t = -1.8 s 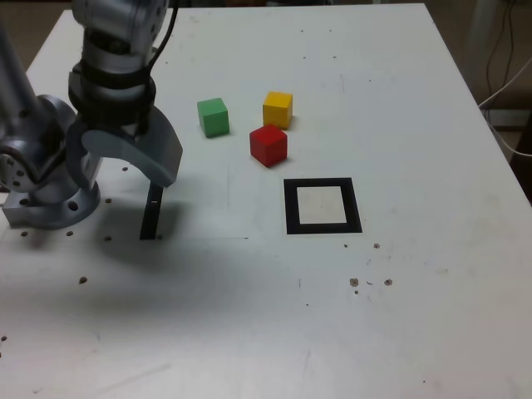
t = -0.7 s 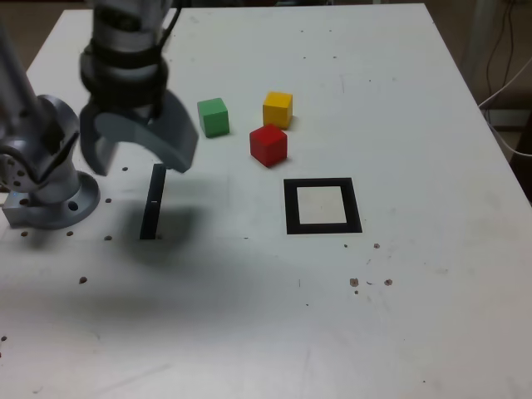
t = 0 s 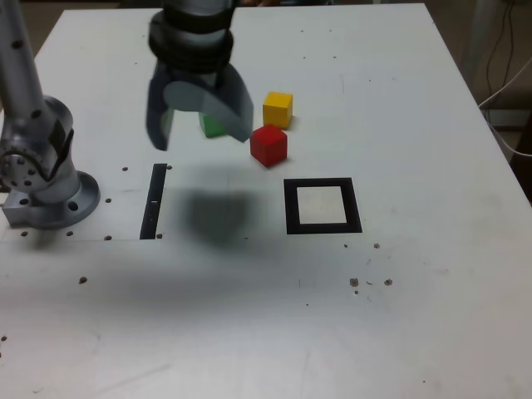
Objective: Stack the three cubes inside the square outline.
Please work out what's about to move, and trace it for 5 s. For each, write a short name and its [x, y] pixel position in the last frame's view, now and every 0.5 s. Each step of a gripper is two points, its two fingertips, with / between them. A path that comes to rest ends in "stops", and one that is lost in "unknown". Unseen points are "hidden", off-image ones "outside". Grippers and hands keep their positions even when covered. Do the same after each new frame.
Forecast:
red cube: [269, 145] [269, 145] [269, 145] [269, 145] [269, 145] [270, 145] [272, 145] [273, 143] [279, 147] [300, 171] [310, 182]
gripper: [241, 154]/[168, 138] [278, 139]/[208, 127] [297, 143]/[233, 131] [307, 130]/[248, 132] [300, 152]/[244, 153] [288, 168]/[250, 170] [282, 165]/[262, 166] [282, 165]/[262, 166] [290, 161]/[268, 162] [315, 190]/[289, 188] [323, 208]/[298, 205]

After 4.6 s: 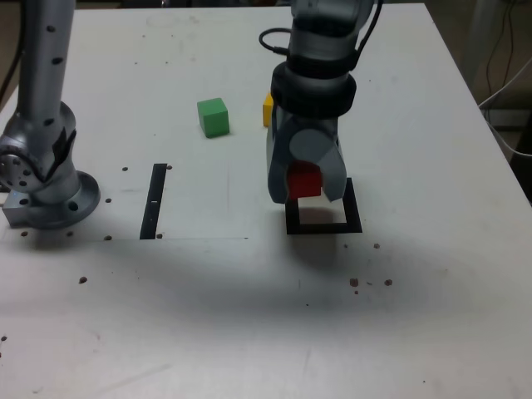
red cube: [304, 175] [311, 184] [317, 192] [320, 196] stops
gripper: [315, 198]/[289, 196] [325, 213]/[299, 209] [345, 219]/[302, 212] [369, 220]/[299, 209] [351, 183]/[281, 174] [327, 131]/[259, 122] [304, 101]/[241, 90] [294, 101]/[237, 78] [306, 122]/[250, 99] [285, 129]/[250, 114] [275, 122]/[255, 114]

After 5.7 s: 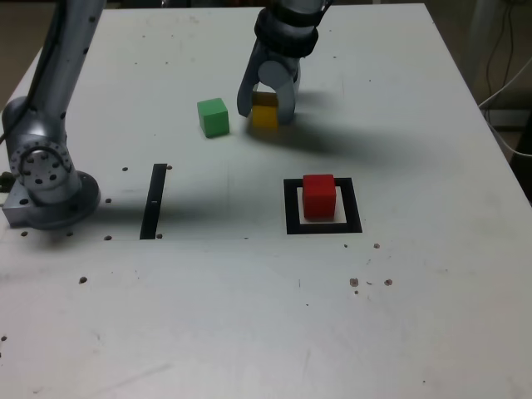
yellow cube: [265, 111] [274, 95] [283, 113] [293, 131] [309, 154] [319, 167] [323, 169] stops
gripper: [275, 122]/[255, 114] [285, 108]/[263, 100] [295, 120]/[270, 112] [304, 146]/[278, 140] [320, 172]/[294, 165] [325, 183]/[300, 176] [366, 190]/[301, 171] [363, 194]/[296, 173] [354, 148]/[280, 131] [286, 112]/[217, 97] [242, 108]/[179, 96]

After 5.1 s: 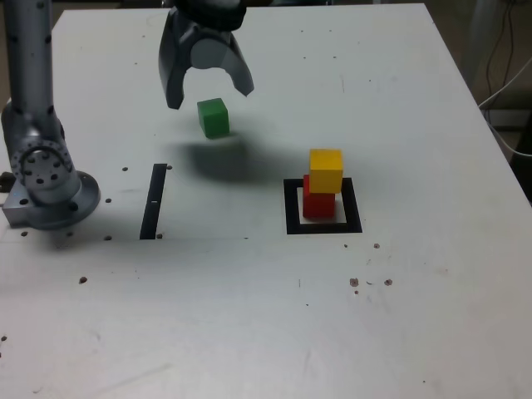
green cube: [214, 118] [214, 118] [214, 118] [216, 118] [221, 114] [240, 99] [260, 84] [287, 99] [309, 126] [319, 138] [327, 143]
gripper: [237, 110]/[174, 99] [239, 127]/[182, 116] [230, 139]/[191, 131] [219, 132]/[200, 129] [219, 132]/[200, 129] [225, 124]/[205, 120] [260, 100]/[238, 95] [295, 114]/[270, 109] [319, 148]/[293, 141] [328, 163]/[303, 156] [363, 169]/[307, 153]

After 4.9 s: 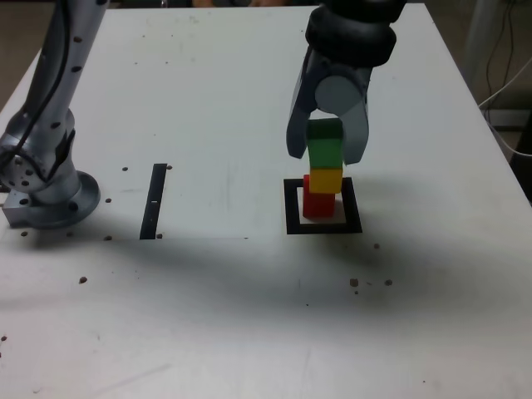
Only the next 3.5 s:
green cube: [325, 143] [337, 144] stops
gripper: [343, 164]/[308, 154] [379, 172]/[305, 150] [368, 178]/[296, 155] [375, 137]/[296, 119] [317, 124]/[239, 105] [231, 136]/[155, 120] [203, 171]/[130, 156] [191, 193]/[120, 179]

